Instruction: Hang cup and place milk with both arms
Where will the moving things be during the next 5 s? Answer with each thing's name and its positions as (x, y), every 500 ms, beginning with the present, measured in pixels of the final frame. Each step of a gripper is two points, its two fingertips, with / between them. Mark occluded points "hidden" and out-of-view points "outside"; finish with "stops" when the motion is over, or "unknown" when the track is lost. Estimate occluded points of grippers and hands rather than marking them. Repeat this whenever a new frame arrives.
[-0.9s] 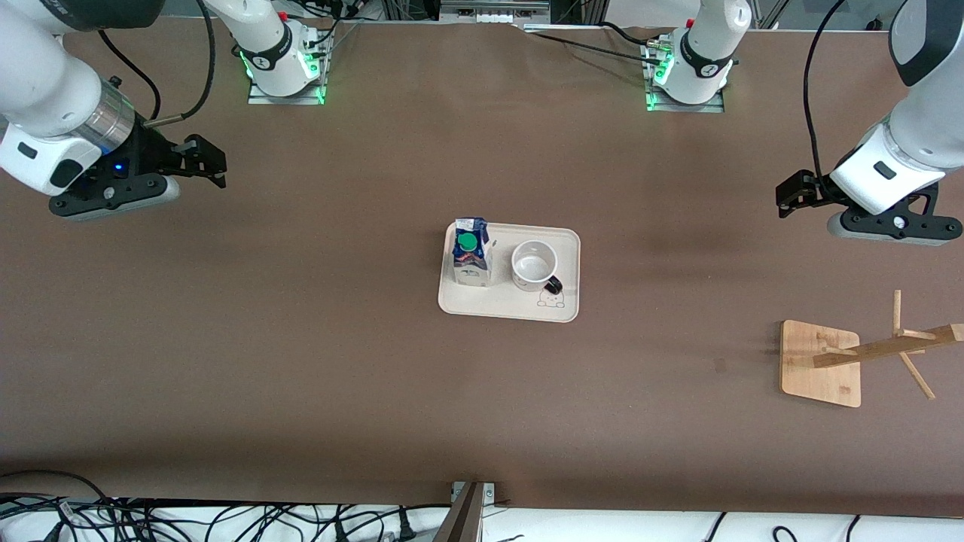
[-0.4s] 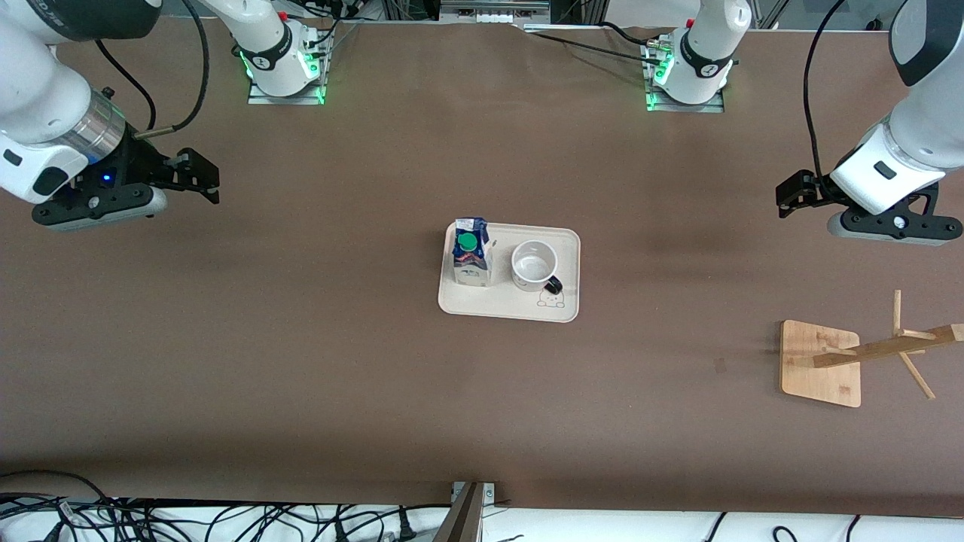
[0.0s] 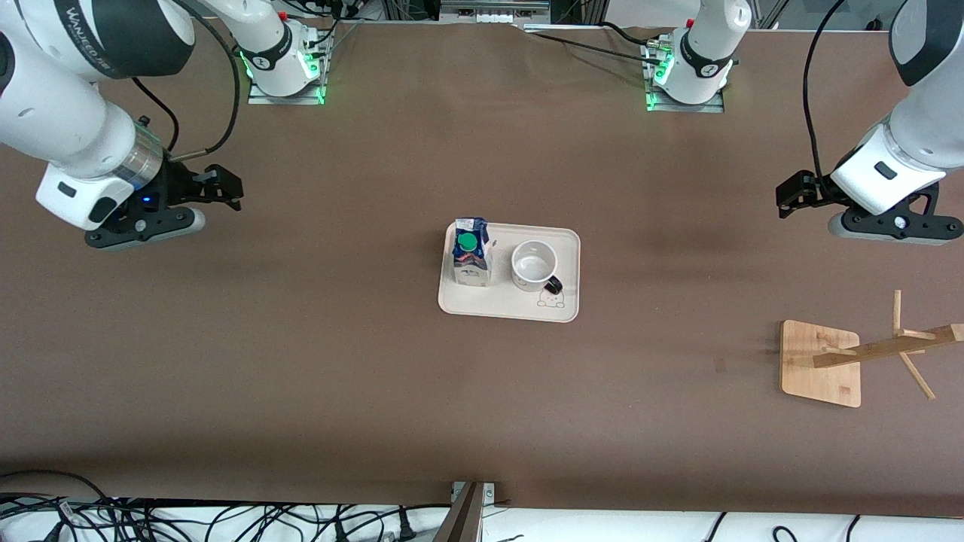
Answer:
milk carton with green cap: (471, 251) (471, 251) (471, 251) (471, 251) (469, 254) (430, 263) (361, 277) (307, 283) (299, 281) stops
white smiley cup with black handle: (535, 267) (535, 267) (535, 267) (535, 267) (535, 267) (535, 267) (535, 267) (535, 267) (535, 267) (537, 267) (570, 274)
robot's left gripper: (784, 213)/(845, 218) (782, 216)/(842, 220) (779, 216)/(839, 220) (779, 225)/(840, 230) (756, 233)/(816, 235) (741, 237)/(796, 230) (679, 239)/(721, 214) (586, 287)/(611, 250) (540, 295)/(556, 259) (532, 297)/(546, 260) (523, 297)/(532, 276)
robot's right gripper: (179, 219)/(235, 206) (327, 223)/(377, 214) (431, 225)/(477, 225) (457, 229)/(500, 231) (457, 234)/(489, 235) (451, 245)/(467, 246) (359, 261)/(376, 259) (290, 267)/(307, 265) (280, 266)/(303, 263) (262, 273)/(306, 266) (231, 250)/(281, 241)

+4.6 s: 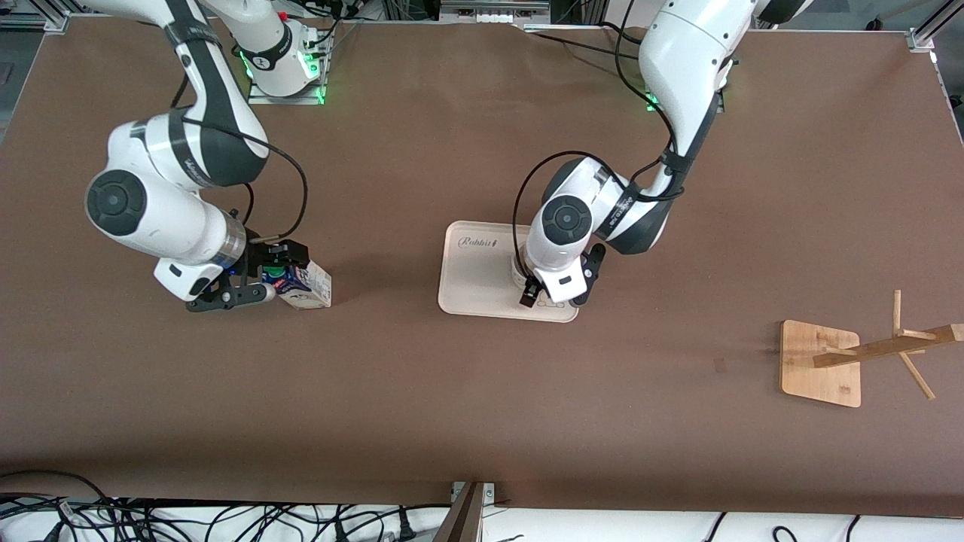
white smiley cup with black handle: (538, 267) (578, 276) (618, 286) (677, 307) (774, 332) (853, 301) (881, 297) (900, 298) (897, 324) (883, 352) (881, 345)
robot's left gripper: (528, 295)/(543, 260) (525, 296)/(532, 281) (546, 297)/(547, 295) (669, 323)/(672, 321) (766, 334)/(769, 333) (836, 305)/(840, 303) (867, 304)/(870, 303) (883, 305)/(886, 303) (886, 306)/(901, 301) (806, 280)/(863, 275) (789, 263)/(848, 265)
robot's right gripper: (258, 271)/(303, 264) (221, 241)/(273, 232) (178, 202)/(237, 193) (163, 200)/(222, 192) (183, 224)/(240, 216) (191, 234)/(246, 226) (190, 235)/(245, 226) stops

